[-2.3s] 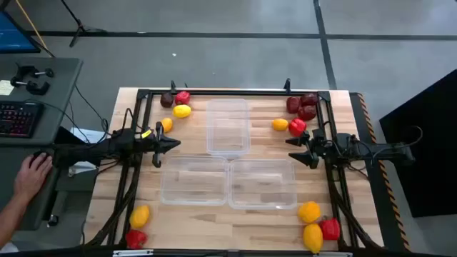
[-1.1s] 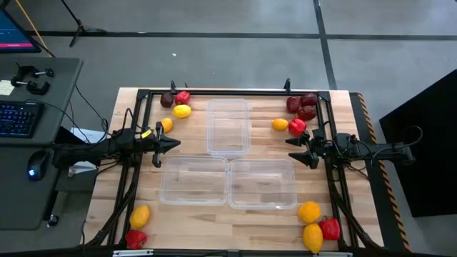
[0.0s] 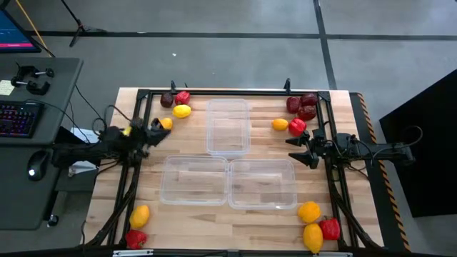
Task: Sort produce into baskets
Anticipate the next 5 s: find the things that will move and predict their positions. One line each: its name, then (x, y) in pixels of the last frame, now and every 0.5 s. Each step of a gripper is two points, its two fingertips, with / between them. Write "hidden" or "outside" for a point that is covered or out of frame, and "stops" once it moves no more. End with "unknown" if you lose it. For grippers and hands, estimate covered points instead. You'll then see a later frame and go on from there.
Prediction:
small orange lemon: (166, 125) (166, 125) (166, 125) (166, 125) (166, 125) (166, 125) (186, 103) (220, 114) (228, 112) (233, 143) (235, 132)
robot's left gripper: (171, 130)/(171, 130) (177, 114)/(177, 114) (163, 126)/(164, 126) (158, 123)/(167, 126) (158, 122)/(171, 126) (161, 125)/(169, 128) (185, 106)/(191, 108) (222, 115)/(226, 121) (231, 113)/(235, 119) (232, 105)/(237, 115) (203, 81)/(210, 93)
robot's right gripper: (288, 154)/(285, 142) (288, 154)/(285, 142) (288, 154)/(285, 142) (288, 154)/(285, 142) (288, 154)/(285, 142) (288, 154)/(285, 142) (288, 154)/(285, 142) (288, 154)/(285, 142) (288, 154)/(285, 142) (288, 154)/(285, 141) (307, 110)/(302, 113)

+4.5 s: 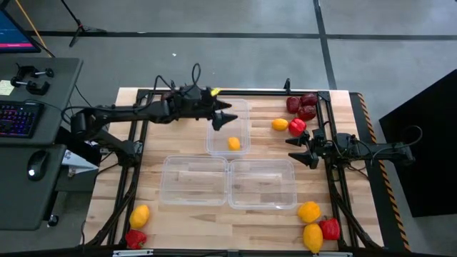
small orange lemon: (233, 143) (235, 132) (234, 127) stops
small orange lemon: (280, 124) (280, 124) (280, 124) (280, 124) (279, 123) (271, 112) (251, 101) (233, 112) (226, 128) (221, 143) (221, 141)
robot's left gripper: (232, 105)/(237, 115) (203, 81)/(210, 93) (192, 86)/(200, 96) (193, 93)/(200, 102) (179, 86)/(185, 95) (178, 86)/(184, 93) (176, 85)/(184, 92) (178, 87)/(184, 94) (178, 87)/(185, 95) (164, 88)/(178, 91) (162, 93)/(177, 96)
robot's right gripper: (288, 154)/(285, 141) (307, 110)/(302, 113) (276, 119)/(284, 119) (271, 122)/(282, 113) (277, 130)/(284, 119) (273, 122)/(277, 117) (243, 110)/(246, 105) (229, 117)/(234, 113) (226, 122)/(232, 115) (233, 102)/(237, 96) (234, 100)/(239, 94)

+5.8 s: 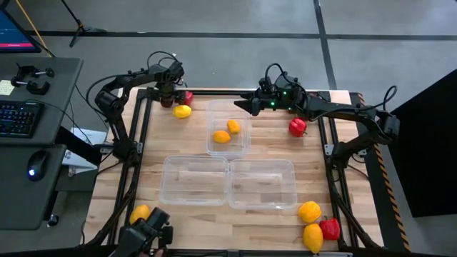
dark purple fruit: (166, 100) (167, 106) (168, 112) (176, 137) (184, 154) (186, 154) (189, 151) (191, 148) (193, 145) stops
robot's left gripper: (160, 101)/(174, 103) (164, 96)/(173, 97) (169, 87)/(177, 91) (178, 137)/(180, 144) (185, 150)/(183, 162) (189, 154)/(188, 165) (191, 153)/(191, 163) (193, 143)/(193, 155) (197, 139)/(196, 152) stops
robot's right gripper: (234, 102)/(240, 96) (234, 103)/(240, 97) (234, 104)/(240, 98) (235, 109)/(241, 104) (232, 122)/(229, 117) (241, 134)/(235, 125) (244, 133)/(239, 122) (239, 117)/(240, 111) (239, 118)/(243, 116) (239, 114)/(243, 113) (239, 113)/(243, 113)

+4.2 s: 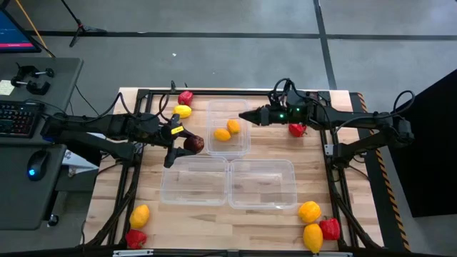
dark purple fruit: (193, 144) (193, 143) (193, 143) (192, 140) (189, 131) hidden (167, 112) (164, 110) (163, 109) (166, 111) (170, 114)
robot's left gripper: (197, 139)/(196, 152) (197, 139)/(196, 152) (197, 137)/(197, 150) (197, 138)/(197, 150) (173, 115)/(180, 123) (161, 110)/(171, 113) (167, 109)/(176, 109) (157, 108)/(166, 108) (155, 107)/(166, 109) (156, 109)/(167, 111) (166, 114)/(175, 116)
robot's right gripper: (239, 115)/(243, 114) (239, 113)/(243, 113) (239, 113)/(243, 113) (239, 116)/(243, 114) (239, 118)/(244, 115) (245, 132)/(253, 125) (248, 138)/(256, 128) (244, 126)/(253, 119) (232, 120)/(242, 115) (238, 110)/(243, 102) (242, 112)/(247, 103)

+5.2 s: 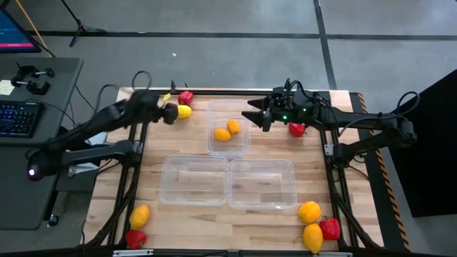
dark purple fruit: (169, 111) (185, 136) (188, 170) (193, 173) (206, 177) (210, 178) stops
yellow lemon: (182, 111) (182, 111) (182, 111) (182, 111) (182, 111) (182, 111) (182, 111) (183, 111) (183, 109) (193, 105) (222, 106)
robot's left gripper: (168, 111)/(176, 113) (188, 134)/(190, 139) (189, 165)/(191, 176) (190, 167)/(192, 182) (184, 124)/(190, 142) (172, 93)/(183, 107) (178, 98)/(186, 111) (177, 107)/(184, 120) (180, 107)/(186, 116) (180, 89)/(187, 95) (220, 103)/(225, 112)
robot's right gripper: (242, 112)/(247, 103) (242, 118)/(245, 107) (242, 119)/(245, 108) (242, 119)/(245, 108) (250, 113)/(249, 101) (251, 114)/(251, 102) (251, 116)/(251, 105) (250, 119)/(250, 108) (250, 119)/(250, 109) (250, 119)/(250, 108) (251, 114)/(251, 102)

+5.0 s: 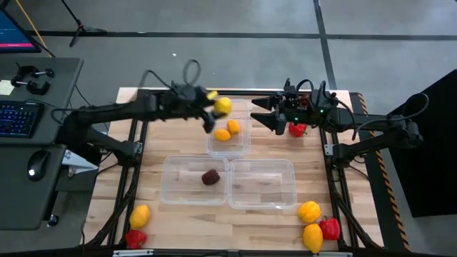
yellow lemon: (222, 106) (232, 113) (231, 135) (221, 145) (224, 141) stops
red bell pepper: (297, 127) (297, 127) (297, 127) (297, 127) (297, 127) (297, 127) (299, 128) (281, 118) (253, 114) (251, 142) (262, 172)
robot's left gripper: (220, 103)/(225, 112) (230, 113)/(236, 122) (231, 110)/(237, 124) (201, 106)/(207, 122) (188, 109)/(195, 122) (190, 109)/(196, 122) (189, 110)/(195, 122) (176, 91)/(184, 103) (172, 87)/(181, 99) stops
robot's right gripper: (251, 114)/(251, 102) (251, 114)/(251, 102) (251, 114)/(251, 101) (257, 96)/(263, 86) (287, 120)/(303, 113) (291, 128)/(303, 117) (294, 134)/(304, 124) (275, 117)/(283, 112) (241, 118)/(240, 111) (252, 167)/(254, 161) (261, 184)/(269, 177)

